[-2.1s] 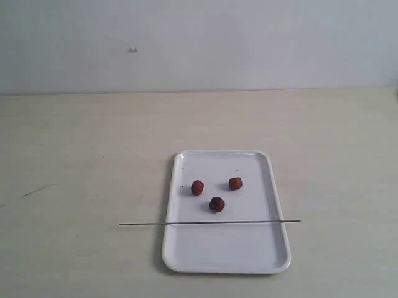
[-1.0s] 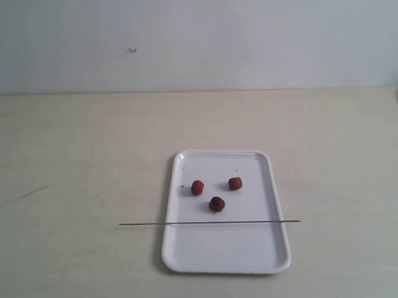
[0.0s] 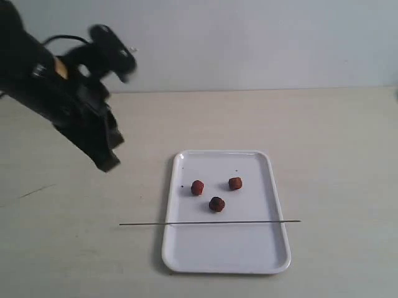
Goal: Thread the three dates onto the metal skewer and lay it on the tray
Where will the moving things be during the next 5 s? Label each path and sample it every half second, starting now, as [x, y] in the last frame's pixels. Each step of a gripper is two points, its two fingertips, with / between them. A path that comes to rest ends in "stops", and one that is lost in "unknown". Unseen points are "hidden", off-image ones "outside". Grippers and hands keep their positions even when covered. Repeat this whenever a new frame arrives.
thin metal skewer: [210, 222] [210, 222] [210, 222] [210, 222] [210, 222] [210, 222] [204, 207] [194, 185] [148, 193] [100, 206] [82, 202]
robot's left gripper: [108, 131]/[116, 145] [176, 191]/[174, 217] [185, 209]/[184, 235] [189, 215]/[189, 241] [189, 217]/[188, 242] [188, 224]/[188, 239] [186, 233]/[186, 235] [178, 194]/[179, 196] [138, 194]/[139, 196] [67, 224]/[67, 226] [54, 223]/[55, 225]

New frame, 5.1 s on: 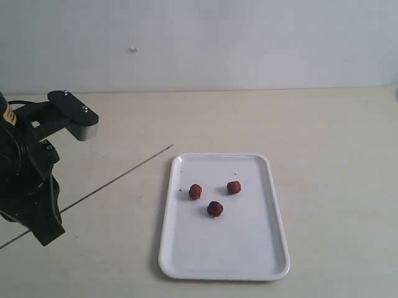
thin metal skewer: [78, 202] [76, 206] [74, 208] [69, 211] stops
robot's left gripper: [53, 224]/[54, 225] [50, 228]/[51, 229] [43, 234]/[44, 235] stops
robot's right gripper: outside outside [295, 165]/[295, 165] [235, 172]/[253, 173] [221, 178]/[243, 178] [218, 177]/[243, 173] [216, 182]/[242, 177] [219, 188]/[244, 184] [219, 189]/[244, 184] [223, 191]/[243, 187] [226, 191]/[240, 189]

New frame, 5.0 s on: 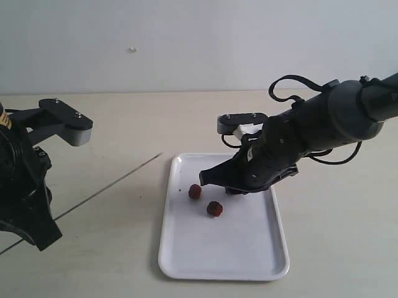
thin metal skewer: [69, 211] [87, 190] [124, 188] [166, 191] [180, 206] [197, 204] [203, 195] [205, 189] [210, 184] [214, 178] [218, 159]
robot's left gripper: [41, 236]/[42, 237] [72, 207]/[73, 208] [119, 215]/[121, 215] [167, 215]/[168, 215] [182, 226]/[184, 227] [203, 225]/[205, 225] [204, 218]/[205, 218] [203, 219]/[204, 220] [208, 214]/[209, 214] [216, 202]/[217, 202] [218, 175]/[219, 175]
robot's right gripper: [226, 191]/[240, 189] [216, 157]/[231, 158] [242, 74]/[257, 80] [239, 71]/[254, 79] [238, 74]/[253, 82] [238, 76]/[253, 83] [238, 76]/[253, 83] [238, 76]/[253, 83] [238, 77]/[253, 84] [238, 77]/[253, 84] [237, 80]/[252, 87]

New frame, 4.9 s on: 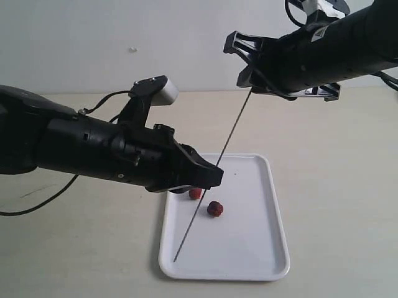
thin metal skewer: [219, 161] [216, 155] [220, 149] [227, 141] [232, 140] [233, 140] [233, 141] [237, 129] [237, 113] [213, 123] [165, 150]
dark red date: hidden hidden hidden [278, 56] [281, 55] [283, 53] [283, 59] hidden hidden hidden [198, 91]
robot's left gripper: [220, 177]/[221, 177] [217, 172]/[218, 173] [215, 169]/[217, 169] [222, 166]/[223, 167] [226, 163]/[227, 164] [228, 164]/[230, 165] [228, 164]/[230, 165] [233, 153]/[234, 153] [238, 135]/[239, 136] [214, 147]/[215, 147] [164, 164]/[165, 165]
robot's right gripper: [237, 80]/[252, 87] [233, 80]/[256, 90] [229, 61]/[268, 78] [253, 16]/[296, 33] [269, 39]/[304, 50] [264, 40]/[290, 51] [265, 46]/[284, 54] [263, 54]/[283, 62] [251, 54]/[283, 67] [253, 51]/[308, 65] [268, 112]/[322, 114]

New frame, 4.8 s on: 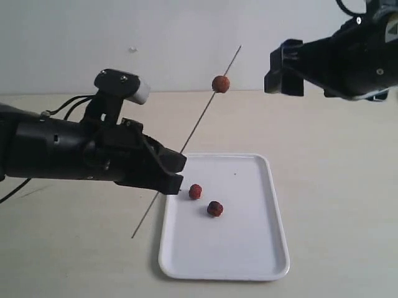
thin metal skewer: [187, 142] [119, 166] [68, 163] [66, 162] stops
dark red date: [221, 84] [154, 105] [101, 102] [98, 102] stops
robot's left gripper: [184, 162]/[186, 163] [119, 181]/[121, 182] [67, 176]/[68, 177] [62, 175]/[64, 176] stops
robot's right gripper: [267, 85]/[322, 90] [242, 174]/[283, 165] [187, 186]/[213, 163] [195, 199]/[205, 168] [193, 207]/[201, 176] [191, 202]/[198, 172] [191, 203]/[196, 174] [189, 201]/[195, 172] [191, 203]/[198, 175] [194, 200]/[199, 182] [194, 199]/[199, 183]

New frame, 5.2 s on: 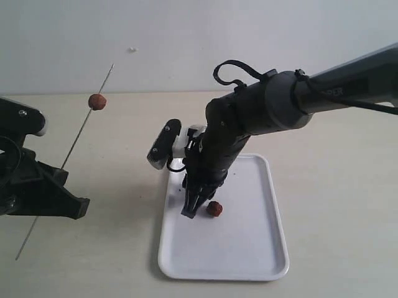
thin metal skewer: [65, 162] [79, 165] [114, 178] [144, 193] [176, 193] [185, 190] [188, 188] [195, 180] [193, 174] [194, 163] [196, 148]
dark red date: [97, 102] [110, 105] [147, 114] [173, 132] [203, 131] [212, 125] [215, 120] [222, 107] [219, 102] [218, 91] [221, 78]
dark red date: hidden hidden [213, 94] [214, 75] [209, 68] [217, 63] [229, 58] [233, 54] [232, 51] hidden hidden
robot's left gripper: [63, 175]/[64, 176] [77, 179]/[78, 180] [113, 193]/[114, 194] [142, 222]/[143, 223] [175, 217]/[176, 218] [185, 223]/[187, 224] [192, 206]/[193, 207] [198, 197]/[200, 198] [196, 188]/[197, 188] [199, 188]/[200, 188] [203, 180]/[205, 181]
robot's right gripper: [192, 197]/[199, 182] [201, 151]/[214, 146] [202, 94]/[218, 94] [206, 71]/[222, 74] [196, 64]/[213, 68] [206, 48]/[221, 53] [220, 45]/[233, 53] [225, 45]/[235, 54] stops

